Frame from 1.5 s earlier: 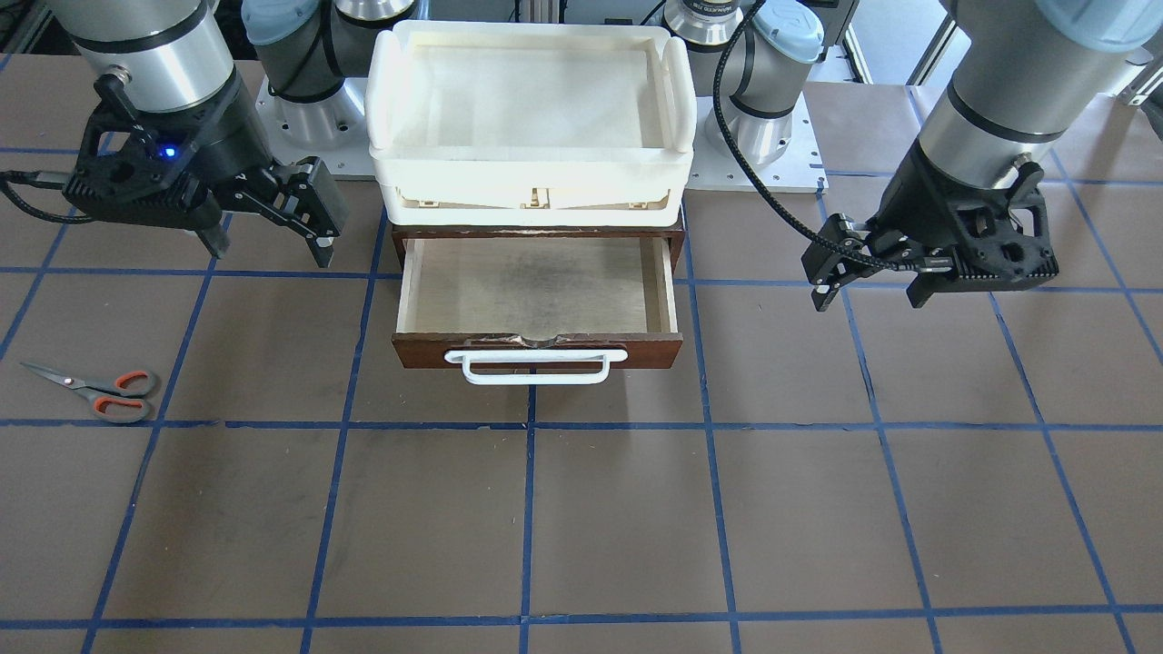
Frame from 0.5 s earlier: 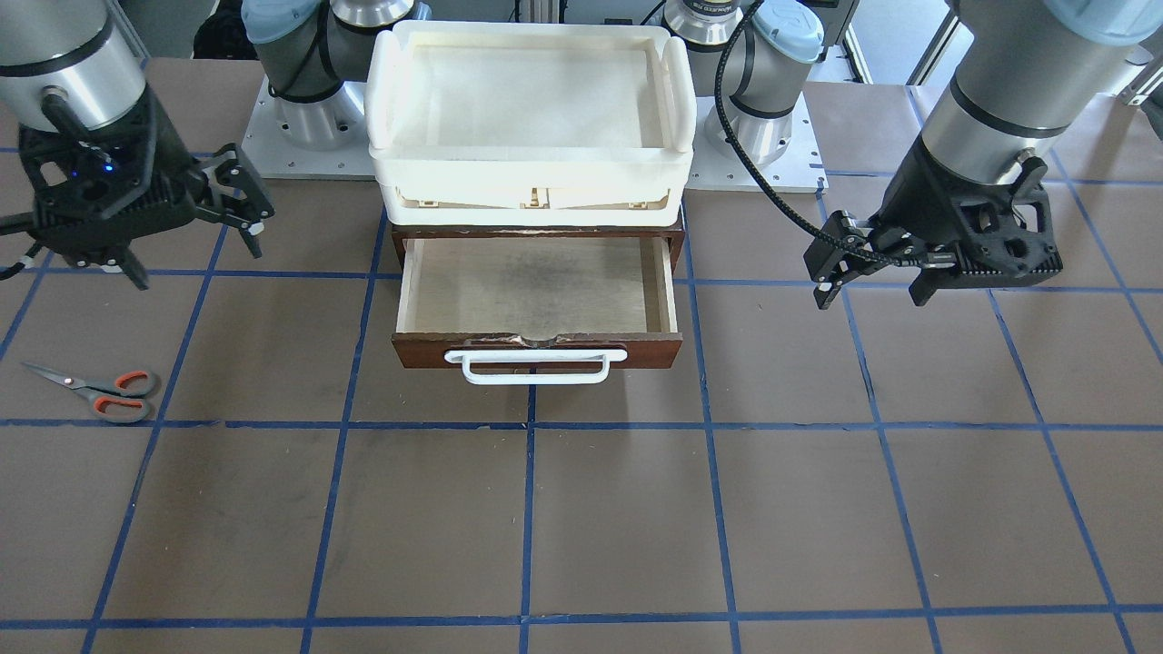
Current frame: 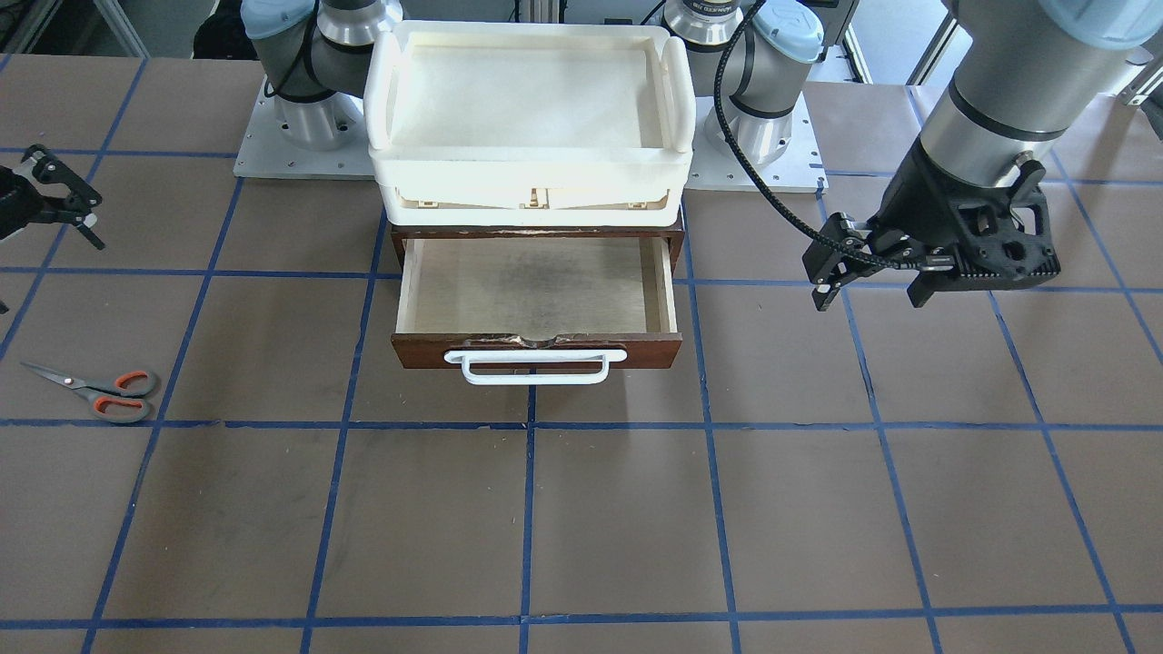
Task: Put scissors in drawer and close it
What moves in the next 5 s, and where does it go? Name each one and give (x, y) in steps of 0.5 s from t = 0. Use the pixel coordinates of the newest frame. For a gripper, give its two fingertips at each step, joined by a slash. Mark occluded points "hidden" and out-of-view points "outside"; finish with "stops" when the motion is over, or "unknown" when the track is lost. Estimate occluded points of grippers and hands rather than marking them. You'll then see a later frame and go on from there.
orange-handled scissors: (100, 391) (100, 391) (100, 391) (100, 391) (100, 391) (100, 390) (99, 389) (99, 387) (97, 386) (76, 394) (55, 402)
robot's right gripper: (117, 252)/(49, 312) (92, 294)/(44, 352) (124, 332)/(83, 386) (144, 337)/(107, 390) (152, 338)/(117, 390) (153, 340)/(121, 387) (158, 338)/(129, 383) (159, 337)/(134, 380) (147, 346)/(134, 368) (143, 347)/(133, 364) (88, 362)/(75, 380)

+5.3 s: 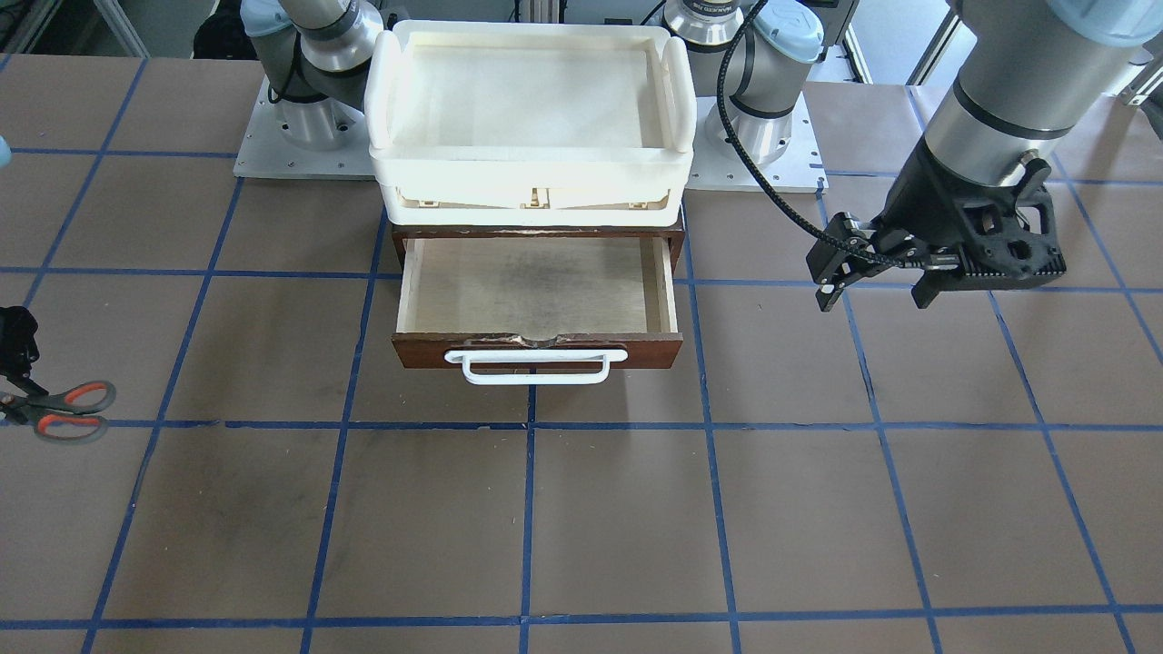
orange-handled scissors: (42, 407) (178, 386) (315, 365) (438, 339) (539, 316) (543, 313) (547, 310) (550, 308) stops
robot's right gripper: (94, 377)/(81, 397) (196, 372)/(182, 395) (331, 344)/(317, 368) (467, 309)/(456, 332) (537, 294)/(530, 316) (542, 290)/(537, 312) (549, 284)/(545, 306) (553, 286)/(550, 306) (556, 287)/(553, 307) (556, 279)/(553, 299) (553, 274)/(550, 294)

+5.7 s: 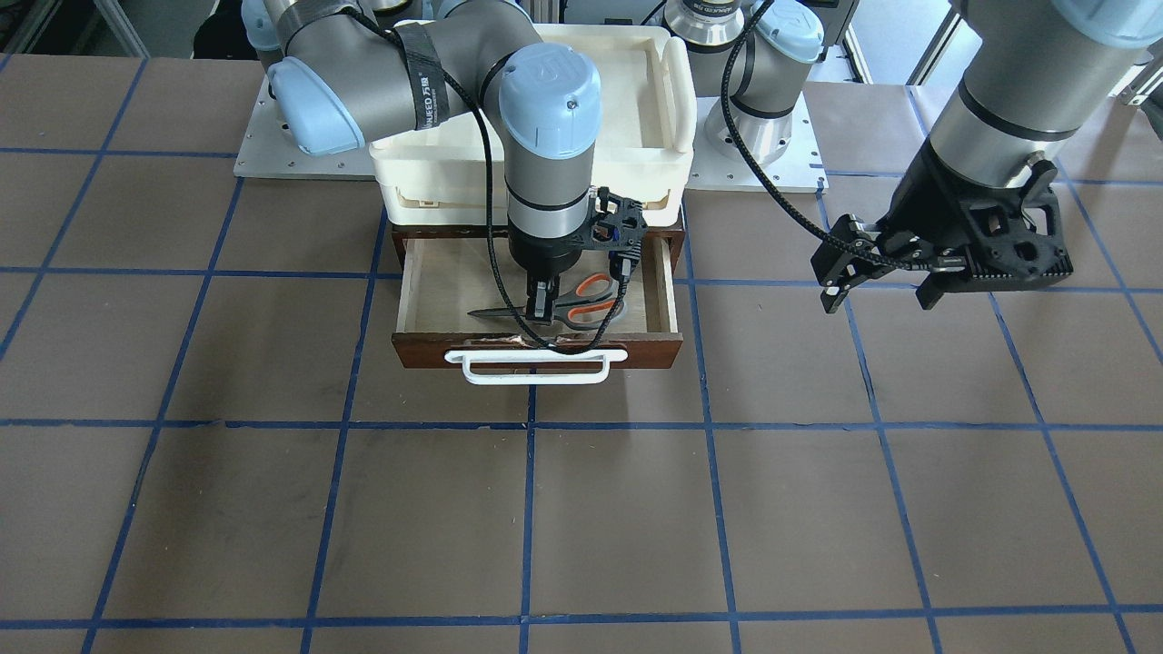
orange-handled scissors: (556, 309) (556, 310) (556, 313) (556, 316) (556, 322) (556, 328) stops
robot's left gripper: (926, 293)/(834, 300) (925, 294)/(834, 300) (927, 293)/(835, 299) (927, 293)/(835, 299) (927, 293)/(835, 299) (926, 293)/(835, 299) (926, 295)/(834, 301) (919, 306)/(829, 312) (912, 330)/(823, 336) (830, 373)/(744, 380) (730, 407)/(650, 414)
robot's right gripper: (558, 282)/(555, 302) (559, 286)/(556, 306) (558, 290)/(555, 310) (559, 291)/(556, 310) (560, 293)/(557, 314) (565, 273)/(555, 328) (564, 260)/(552, 320) (542, 247)/(525, 313) (455, 247)/(419, 319) (432, 243)/(361, 298) (348, 266)/(256, 289)

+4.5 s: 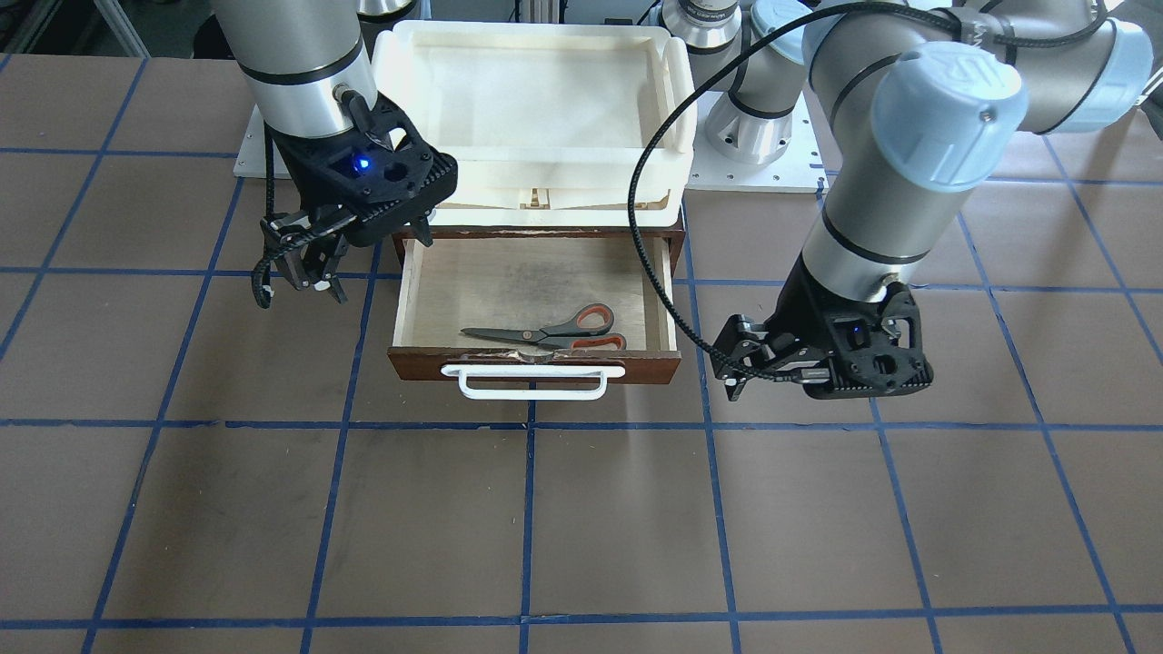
orange-handled scissors: (556, 332) (556, 332) (556, 332) (557, 331) (557, 329) (558, 327) (558, 319) (558, 298) hidden hidden hidden
wooden drawer with white handle: (534, 322) (534, 322) (534, 322) (535, 320) (536, 317) (538, 315) (539, 306) (541, 286) (541, 265) (540, 248) (539, 240)
robot's left gripper: (828, 374)/(742, 380) (729, 407)/(649, 415) (653, 418)/(581, 431) (635, 410)/(566, 424) (639, 391)/(571, 405) (644, 374)/(576, 388) (648, 357)/(580, 371) (655, 329)/(587, 343) (654, 305)/(588, 320) (654, 281)/(589, 296) (657, 266)/(592, 281)
robot's right gripper: (432, 244)/(360, 297) (346, 266)/(254, 289) (276, 237)/(183, 237) (269, 217)/(177, 208) (279, 220)/(189, 211) (283, 218)/(194, 210) stops

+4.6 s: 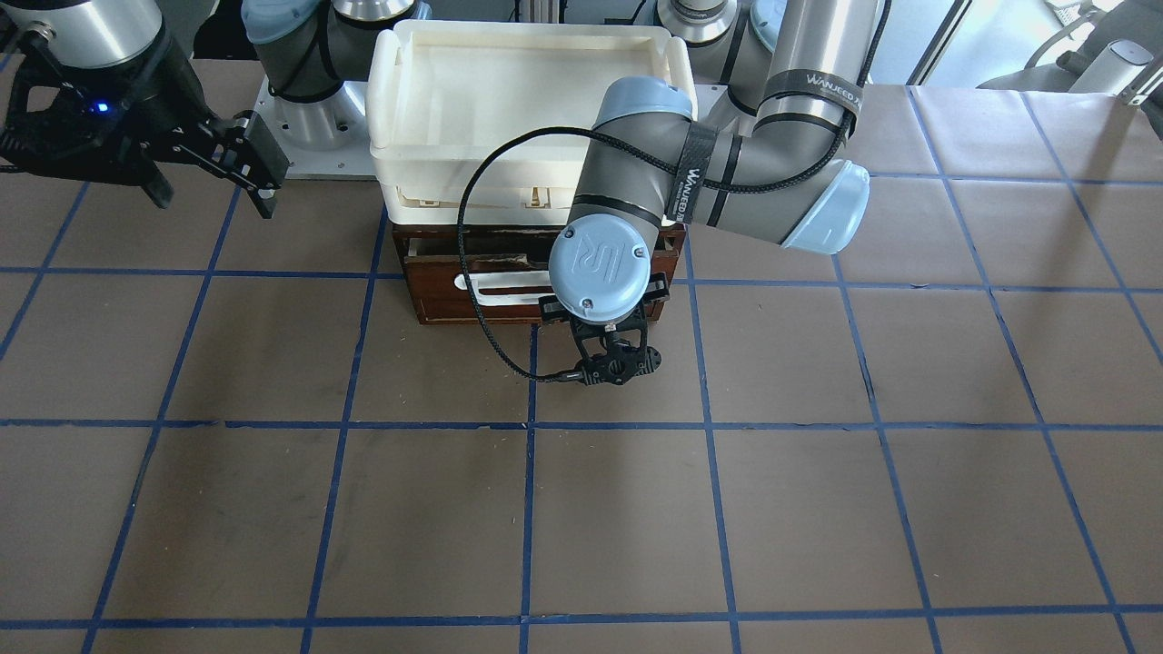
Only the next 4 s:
robot's left gripper: (655, 276)/(590, 291) (658, 265)/(593, 280) (658, 263)/(593, 277) (660, 259)/(595, 274) (672, 299)/(602, 311) (746, 366)/(666, 375) (864, 366)/(773, 370) (906, 311)/(811, 318) (894, 278)/(803, 285)
robot's right gripper: (287, 217)/(199, 209) (289, 216)/(201, 208) (289, 216)/(201, 208) (290, 216)/(202, 208) (290, 216)/(202, 208) (290, 216)/(202, 208) (286, 211)/(198, 203) (281, 208)/(192, 200) (317, 217)/(224, 213)

